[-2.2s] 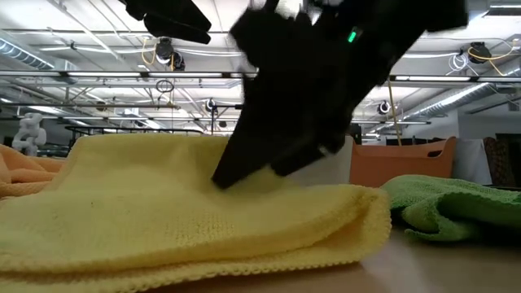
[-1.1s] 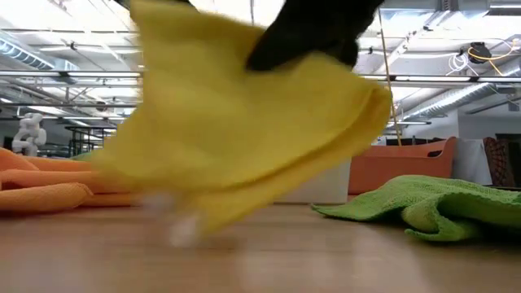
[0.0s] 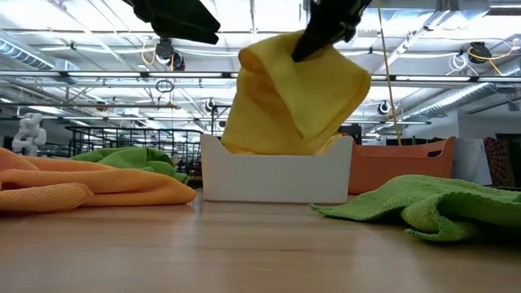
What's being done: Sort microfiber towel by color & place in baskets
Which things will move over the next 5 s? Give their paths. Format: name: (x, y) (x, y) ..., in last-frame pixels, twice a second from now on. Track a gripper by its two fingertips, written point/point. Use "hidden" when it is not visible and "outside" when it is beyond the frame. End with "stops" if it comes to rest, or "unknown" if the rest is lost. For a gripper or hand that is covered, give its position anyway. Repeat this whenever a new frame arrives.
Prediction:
yellow microfiber towel: (291, 102) (280, 118) (273, 143) (270, 145) (267, 136) (266, 135) (263, 142) (262, 141) (262, 142) (263, 146) (270, 150)
robot's left gripper: (218, 40)/(219, 28) (216, 44)/(216, 33) (220, 70)/(222, 66) (228, 108)/(231, 109) (236, 128)/(239, 129) (234, 125)/(236, 126) (240, 88)/(242, 81) (249, 122)/(249, 124) (246, 124)/(246, 126) (220, 98)/(214, 95) (204, 99)/(197, 99)
robot's right gripper: (295, 60)/(295, 60) (274, 90)/(274, 90) (274, 147)/(274, 146) (275, 152)/(278, 151) (282, 109)/(288, 111) (276, 126)/(279, 125) (277, 160)/(278, 159) (277, 150)/(281, 147) (282, 95)/(290, 99) (245, 105)/(245, 105) (245, 180)/(246, 180)

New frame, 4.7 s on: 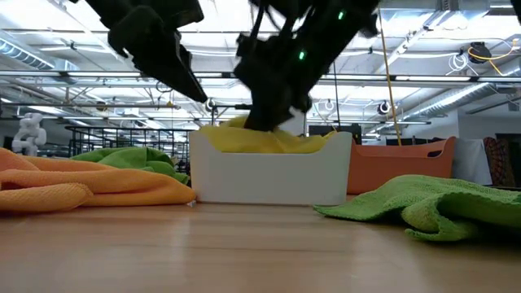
yellow microfiber towel: (264, 148) (275, 151) (282, 152) stops
white plastic basket: (269, 172) (277, 172) (282, 172) stops
robot's left gripper: (206, 100)/(200, 99) (204, 100)/(197, 98) (204, 100)/(197, 99) (203, 100)/(197, 99) (203, 100)/(197, 99) (203, 101)/(197, 99) (151, 120)/(137, 119) (144, 108)/(131, 117) (134, 138)/(122, 151) (135, 160)/(126, 171) (131, 186)/(124, 192)
robot's right gripper: (243, 139)/(244, 139) (246, 187)/(246, 187) (250, 141)/(250, 141) (251, 126)/(251, 126) (255, 178)/(255, 178) (257, 134)/(257, 134) (267, 97)/(267, 97) (282, 91)/(282, 91) (285, 88)/(285, 88) stops

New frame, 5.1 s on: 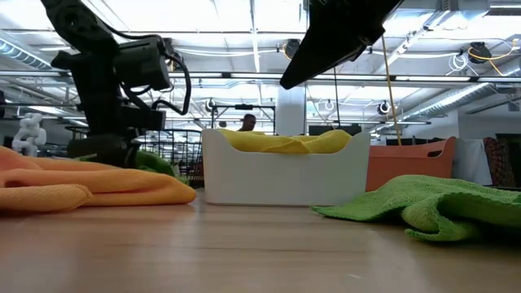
green microfiber towel: (129, 172) (135, 165) (168, 87) (183, 44) (192, 39) (201, 42) (207, 44) (216, 31) (221, 11) (226, 7) (234, 7)
robot's left gripper: (133, 187)/(129, 191) (152, 160)/(152, 160) (183, 74)/(183, 74) outside outside outside outside (177, 7)/outside outside outside outside
robot's right gripper: (283, 86)/(284, 86) (283, 85)/(283, 85) (258, 62)/(258, 62) (229, 17)/(235, 19) outside (188, 17)/(217, 12) (201, 12)/(203, 11) outside outside outside outside

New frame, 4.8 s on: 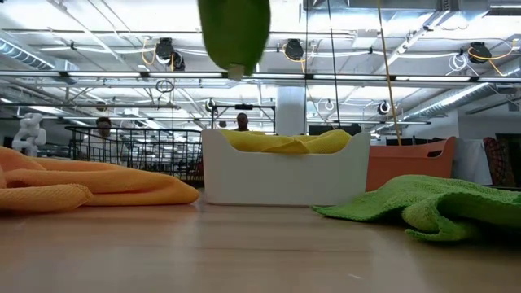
green microfiber towel: (234, 7) (234, 8) (233, 10) (232, 12) (221, 8) (210, 5) (206, 6) (213, 36) (178, 91) (167, 125) (157, 142)
robot's left gripper: outside outside outside outside outside outside outside (197, 3)/(197, 3) (169, 62)/(169, 62) (171, 92)/(170, 97) (161, 89)/(159, 105)
robot's right gripper: outside outside outside outside outside outside outside (263, 18)/(276, 40) (264, 14)/(276, 36) (268, 6)/(278, 29) outside/(282, 18)

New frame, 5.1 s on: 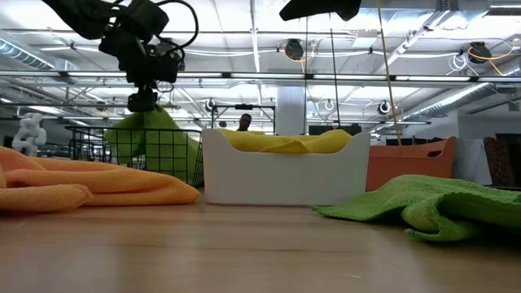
green microfiber towel: (155, 145) (154, 151) (147, 154) (149, 160) stops
green microfiber towel: (436, 207) (436, 207) (436, 207) (436, 207) (436, 207) (436, 207) (436, 207) (436, 208) (433, 209) (414, 156) (373, 67)
robot's left gripper: (156, 87)/(155, 104) (153, 98)/(153, 115) (155, 101)/(156, 117) (146, 112)/(144, 127) (155, 95)/(155, 108) (170, 79)/(181, 84) (184, 36)/(174, 11) (192, 42)/(185, 22) (193, 49)/(185, 30) (205, 38)/(197, 13) outside
robot's right gripper: outside/(282, 17) outside/(283, 17) outside/(282, 17) outside/(282, 17) outside/(282, 18) outside/(319, 25) (513, 62)/(477, 93) (450, 154)/(441, 143) (460, 233)/(460, 226) (459, 188)/(458, 188) outside

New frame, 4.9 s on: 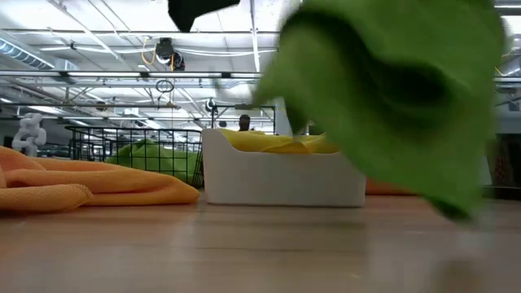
green microfiber towel: (151, 162) (151, 162) (151, 162) (151, 162) (151, 162) (151, 162) (151, 165) (151, 170) stops
green microfiber towel: (391, 85) (312, 10) (275, 4) (268, 13) (243, 16) (188, 56) (164, 124) (156, 148) (153, 149) (149, 153) (147, 159)
robot's left gripper: outside outside outside (257, 7)/outside outside (176, 39)/(176, 39) (159, 109)/(160, 109) (153, 137)/(156, 138) (153, 110)/(161, 112) (167, 137)/(168, 137) (161, 155)/(161, 155)
robot's right gripper: (397, 5)/(396, 5) outside outside outside outside outside outside outside outside outside outside

